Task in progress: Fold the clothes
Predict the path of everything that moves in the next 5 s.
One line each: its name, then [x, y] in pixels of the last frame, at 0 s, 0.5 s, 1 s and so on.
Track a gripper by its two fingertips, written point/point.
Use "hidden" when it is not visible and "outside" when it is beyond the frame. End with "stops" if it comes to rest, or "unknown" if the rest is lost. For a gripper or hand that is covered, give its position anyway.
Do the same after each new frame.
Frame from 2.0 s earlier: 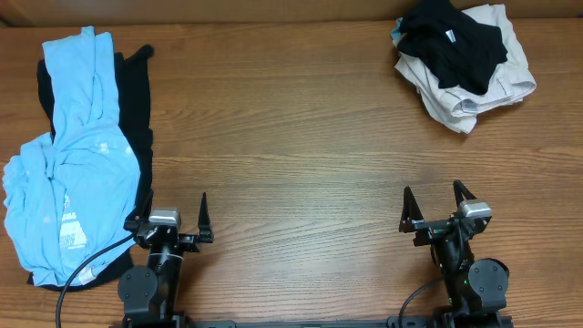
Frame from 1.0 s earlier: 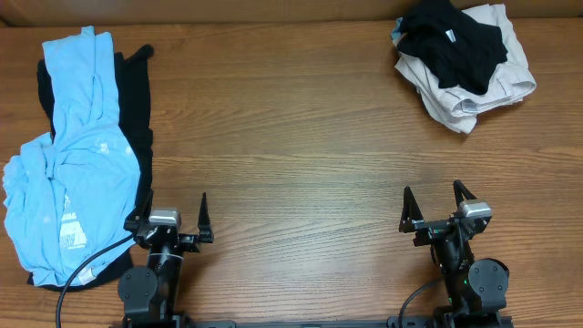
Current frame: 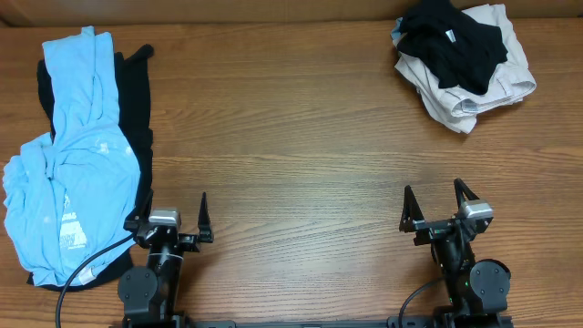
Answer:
light blue T-shirt: [76, 168] [76, 168] [76, 168] [76, 168] [76, 168] [76, 168] [76, 168] [77, 166] [82, 161] [92, 160] [91, 161]
robot's left gripper: [153, 190]/[203, 194] [153, 191]/[205, 196] [129, 187]/[187, 189] [139, 172]/[190, 172] [125, 231]/[155, 214] [111, 239]/[129, 222] [129, 237]/[147, 226] [138, 232]/[139, 231] [128, 188]/[128, 188] [131, 168]/[131, 168] [150, 172]/[179, 166]
robot's right gripper: [408, 187]/[455, 181] [392, 197]/[436, 182] [405, 185]/[455, 165] [368, 139]/[405, 128] [353, 150]/[380, 149] [356, 151]/[385, 150] stops

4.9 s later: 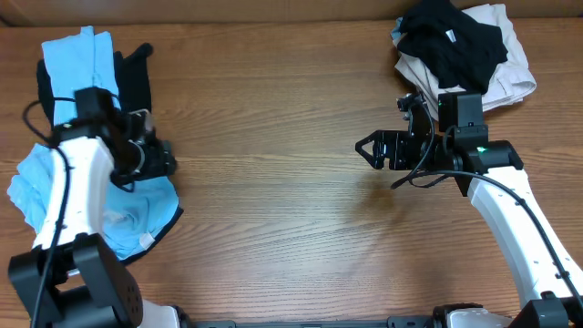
light blue T-shirt: [91, 161] [91, 161] [91, 161] [91, 161] [91, 161] [91, 161] [88, 155] [91, 138] [183, 115] [275, 107] [304, 117]
robot's left gripper: [147, 172]/[176, 165] [152, 177]/[170, 173] [153, 175]/[167, 172] [160, 180]/[160, 180] [140, 165]/[171, 159] [158, 176]/[165, 174] [149, 159]/[150, 159] [139, 124]/[139, 124] [227, 29]/[227, 29] outside outside
robot's right gripper: [358, 147]/[386, 147] [358, 148]/[386, 147] [358, 148]/[386, 147] [358, 148]/[385, 147] [358, 147]/[385, 147] [358, 147]/[385, 147] [358, 148]/[385, 148] [360, 148]/[383, 148] [377, 133]/[402, 128] [395, 153]/[428, 148] [356, 147]/[385, 139]

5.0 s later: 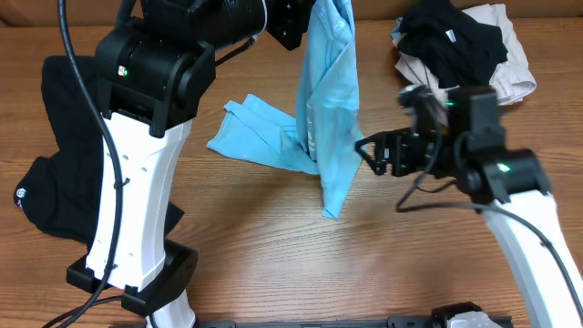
light blue T-shirt: [304, 117] [301, 117] [297, 113] [307, 102] [291, 224] [271, 169] stops
robot's left gripper: outside outside outside outside [27, 106]/[28, 107] outside outside [161, 48]/[205, 50] [151, 84]/[199, 82] [126, 164]/[175, 151] [116, 211]/[154, 187]
robot's right gripper: [356, 147]/[385, 139] [320, 136]/[339, 128] [348, 131]/[348, 131] [466, 123]/[466, 123] [534, 180]/[534, 180] [421, 74]/[422, 73] [360, 50]/[363, 50] [354, 69]/[397, 67] [327, 102]/[374, 100] [311, 146]/[361, 140] [305, 146]/[355, 139]

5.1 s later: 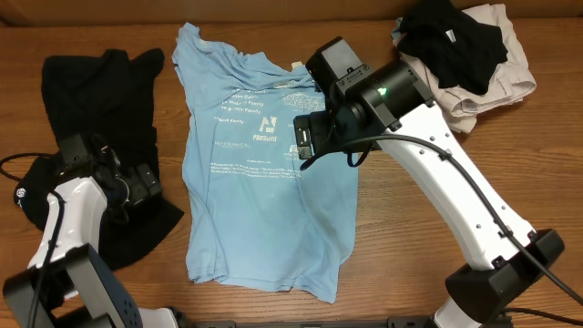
light blue T-shirt: [271, 168] [271, 168] [271, 168] [271, 168] [295, 171] [332, 177] [332, 177] [331, 177] [328, 177] [311, 179] [281, 181]
robot's left gripper: [118, 210]/[155, 186] [105, 226]/[140, 199] [86, 199]/[122, 171] [129, 107]/[173, 103] [158, 88]/[203, 101] [166, 90]/[208, 103] [180, 89]/[215, 99] [190, 94]/[212, 99] [196, 115]/[197, 115] [165, 132]/[165, 131] [117, 142]/[117, 142]
robot's right gripper: [304, 147]/[354, 140] [306, 172]/[352, 166] [310, 208]/[345, 203] [323, 232]/[347, 231] [392, 185]/[415, 202] [489, 160]/[508, 193] [444, 132]/[473, 153] [377, 149]/[412, 158] [357, 163]/[392, 173] [336, 190]/[369, 199] [325, 183]/[358, 190]

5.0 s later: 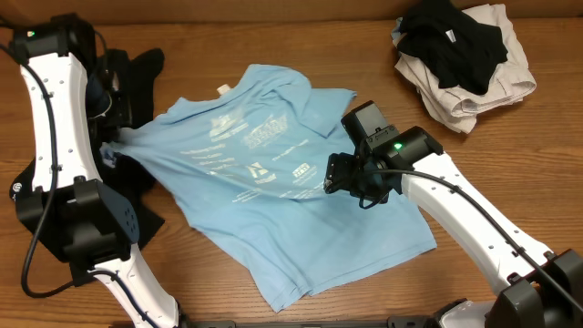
light blue T-shirt: [281, 181] [277, 181] [281, 182] [303, 170] [317, 166] stops
robot's left gripper: [117, 142]/[117, 142] [112, 138]/[113, 138] [140, 120]/[140, 120] [160, 114]/[160, 114] [190, 108]/[190, 108] [187, 105]/[187, 105] [183, 102]/[183, 102] [183, 102]/[183, 102] [181, 106]/[182, 106] stops
robot's right gripper: [325, 183]/[358, 190] [329, 202]/[360, 208] [354, 222]/[383, 233] [402, 175]/[420, 193] [412, 159]/[435, 175] [334, 216]/[360, 217] [329, 250]/[352, 252] [325, 259]/[347, 260] [326, 268]/[341, 267] [337, 270]/[350, 270] [335, 268]/[346, 267]

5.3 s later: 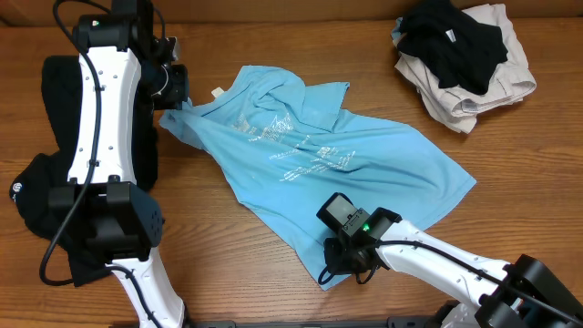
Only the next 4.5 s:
light blue T-shirt: [319, 167] [309, 159] [298, 128] [237, 169] [258, 118] [253, 32] [265, 41] [265, 80] [270, 124] [279, 169]
robot's left gripper: [179, 106]/[179, 106] [157, 103]/[158, 102] [63, 62]/[63, 62] outside outside outside [94, 20]/[94, 20] [118, 86]/[118, 86] [142, 192]/[142, 192] [143, 242]/[144, 242]
robot's right gripper: [337, 265]/[339, 265] [349, 236]/[349, 236] [487, 109]/[488, 109] [581, 114]/[581, 114] outside outside [475, 18]/[475, 18] [464, 84]/[464, 84] [465, 184]/[465, 184] [461, 226]/[461, 226]

